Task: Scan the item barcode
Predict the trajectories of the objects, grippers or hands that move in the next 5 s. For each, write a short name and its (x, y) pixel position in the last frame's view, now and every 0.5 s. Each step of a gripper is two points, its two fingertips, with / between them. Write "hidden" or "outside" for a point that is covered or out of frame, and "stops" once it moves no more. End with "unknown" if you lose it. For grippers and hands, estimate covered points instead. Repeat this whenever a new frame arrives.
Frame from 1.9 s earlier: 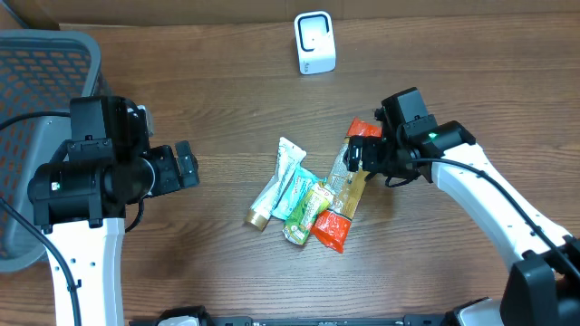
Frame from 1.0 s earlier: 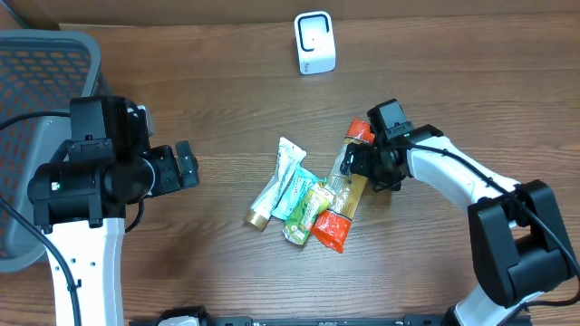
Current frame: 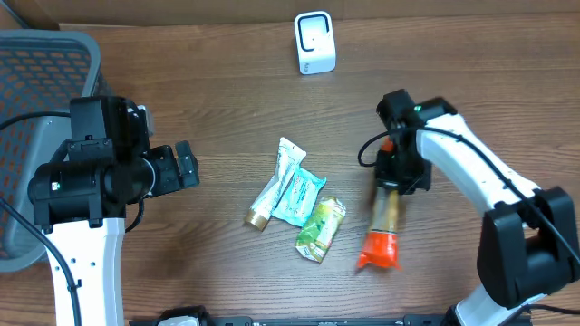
spaghetti pack with orange ends: (387, 201) (402, 197) (382, 195) (377, 195) stops
robot's right gripper: (389, 191)/(393, 192) (405, 189)/(409, 189) (355, 191)/(380, 187) (360, 175)/(394, 174) (401, 157)/(449, 166) (384, 180)/(428, 187) (380, 186)/(423, 193) (377, 190)/(419, 195) (371, 196)/(411, 196) (369, 194)/(410, 192) (370, 211)/(409, 209)

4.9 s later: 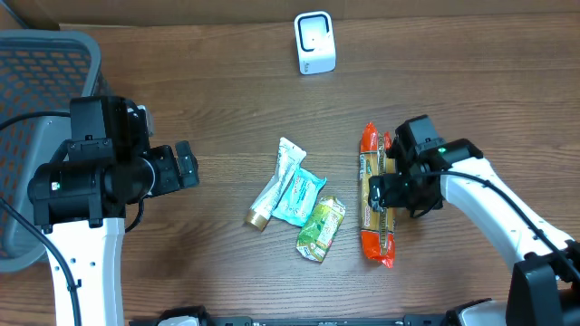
spaghetti pack with orange ends: (377, 195) (377, 195) (376, 195) (375, 195) (375, 195) (367, 194) (349, 172) (331, 149) (350, 149) (339, 20) (346, 29)
robot's right gripper: (371, 204)/(410, 203) (361, 210)/(400, 204) (360, 217)/(396, 210) (357, 220)/(393, 213) (367, 222)/(389, 218) (368, 219)/(372, 218) (351, 206)/(354, 206) (336, 183)/(338, 182) (353, 179)/(357, 178) (353, 75)/(357, 73) (352, 57)/(355, 54)

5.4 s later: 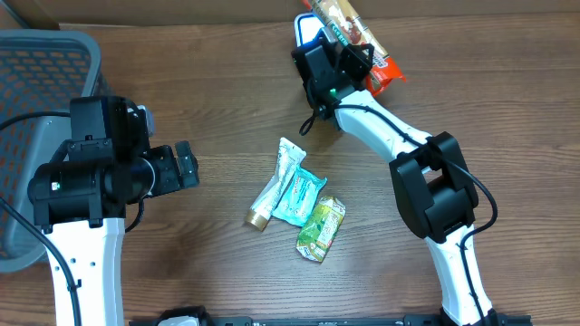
spaghetti pack with orange ends: (352, 36) (348, 38) (344, 38) (346, 37) (357, 53) (376, 68) (421, 83) (480, 83) (497, 84) (481, 103) (465, 130)
robot's right gripper: (368, 54)/(371, 51) (368, 60)/(370, 56) (364, 53)/(366, 50) (365, 52)/(367, 49) (372, 63)/(374, 60) (390, 112)/(396, 111) (425, 122)/(431, 123) (477, 108)/(482, 110) (490, 110)/(495, 112) (459, 146)/(463, 148) (450, 161)/(455, 164)

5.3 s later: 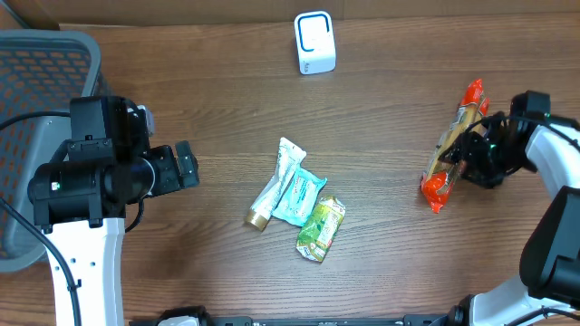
green snack pouch: (321, 229) (321, 229) (321, 229) (321, 229) (321, 229) (321, 229) (320, 229) (323, 230) (357, 229) (381, 220) (373, 221)
robot's right gripper: (441, 157)/(462, 173) (429, 133)/(468, 151) (359, 183)/(398, 184) (354, 191)/(392, 192) (336, 228)/(370, 230) (318, 245)/(353, 250) (313, 226)/(340, 237) (322, 229)/(323, 229) (384, 229)/(384, 229) (385, 218)/(393, 218) (352, 223)/(370, 221)

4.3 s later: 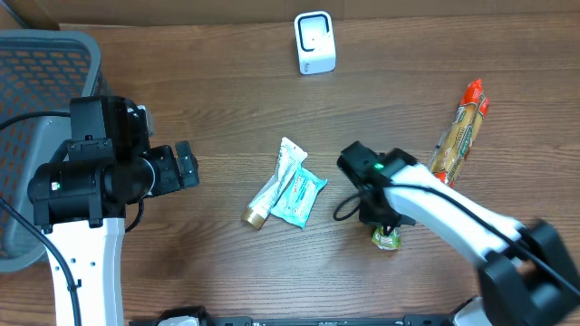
green snack pouch: (384, 219) (377, 221) (366, 221) (355, 222) (355, 225) (347, 224) (319, 208) (349, 201) stops
robot's right gripper: (392, 218)/(392, 218) (373, 222)/(386, 222) (335, 222)/(357, 220) (338, 208)/(378, 211) (342, 240)/(368, 243) (351, 246)/(351, 245) (321, 223)/(321, 223) (360, 219)/(382, 217) (345, 209)/(373, 198) (342, 214)/(376, 197) (346, 221)/(371, 205)

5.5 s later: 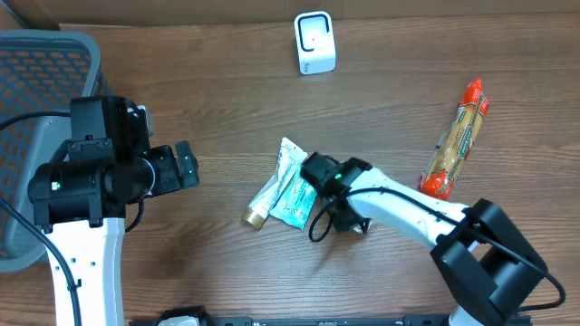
green snack pouch: (349, 203) (349, 189) (353, 189) (364, 197) (372, 202) (372, 202) (372, 203) (372, 198) (372, 186) (372, 173) (372, 166)
robot's right gripper: (357, 214)/(361, 212) (343, 202)/(346, 201) (350, 206)/(353, 206) (366, 205)/(370, 205) (368, 210)/(399, 201) (367, 193)/(392, 188) (365, 202)/(374, 201) (353, 240)/(367, 236) (390, 184)/(406, 185) (375, 165)/(405, 166) (351, 157)/(380, 185)

